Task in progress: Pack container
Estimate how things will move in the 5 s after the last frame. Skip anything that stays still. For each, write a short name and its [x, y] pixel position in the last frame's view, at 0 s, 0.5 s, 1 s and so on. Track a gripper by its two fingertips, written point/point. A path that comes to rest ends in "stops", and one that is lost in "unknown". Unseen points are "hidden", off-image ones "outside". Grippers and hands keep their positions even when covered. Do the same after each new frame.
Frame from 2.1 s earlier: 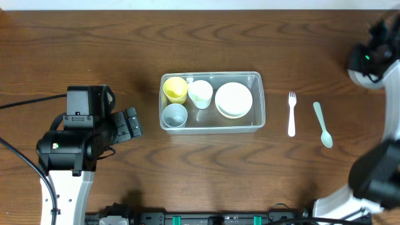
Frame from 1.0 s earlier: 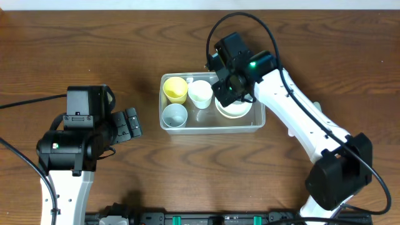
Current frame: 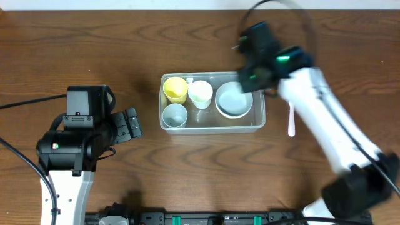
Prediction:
white plastic fork: [292, 114] [292, 114] [292, 114] [292, 114] [292, 114] [292, 114] [292, 114] [292, 107] [282, 99] [229, 109] [213, 118]
robot's right gripper: [251, 77]/[264, 75] [325, 87]/[347, 94] [293, 99]/[312, 102] [285, 101]/[303, 103] [283, 101]/[301, 104] [287, 103]/[297, 104] [289, 102]/[295, 102] [289, 101]/[295, 102] [277, 72]/[283, 70] [214, 103]/[216, 97] [205, 116]/[207, 106]

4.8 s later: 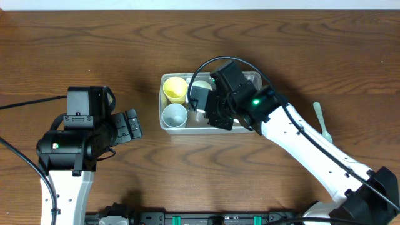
mint green plastic spoon: [323, 125] [323, 125] [323, 125] [323, 125] [323, 125] [323, 125] [323, 125] [322, 125] [320, 124] [308, 96] hidden
robot's right gripper: [205, 113]/[207, 107] [205, 118]/[208, 104] [243, 80]/[267, 71] [336, 106]/[367, 112] [318, 125]/[344, 127] [313, 129]/[337, 131] [311, 129]/[331, 131] [316, 128]/[325, 129] [319, 127]/[321, 127] [307, 103]/[309, 103] [239, 84]/[240, 82]

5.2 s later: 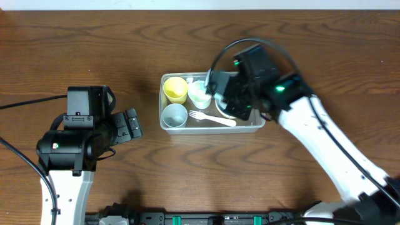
robot's left gripper: [101, 132]/[135, 121] [101, 132]/[135, 122] [101, 130]/[135, 120] [116, 105]/[149, 102] [116, 104]/[149, 102] [103, 142]/[139, 140] [100, 152]/[136, 150] stops
robot's right gripper: [223, 101]/[224, 99] [220, 117]/[223, 107] [219, 109]/[225, 96] [287, 61]/[323, 59] [303, 71]/[339, 78] [315, 127]/[350, 138] [319, 136]/[356, 149] [319, 138]/[356, 150] [309, 141]/[346, 146] [298, 120]/[337, 118] [289, 127]/[325, 124]

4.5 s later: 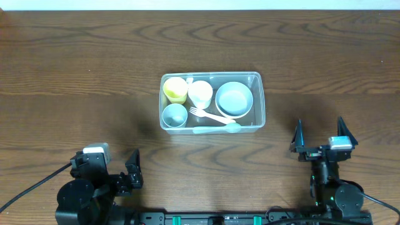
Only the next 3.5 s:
robot's left gripper: [101, 154]/[137, 151] [101, 154]/[137, 151] [101, 154]/[137, 151] [101, 155]/[137, 153] [106, 132]/[141, 132] [111, 127]/[144, 127] stops
robot's right gripper: [298, 120]/[337, 118] [289, 127]/[325, 124] stops

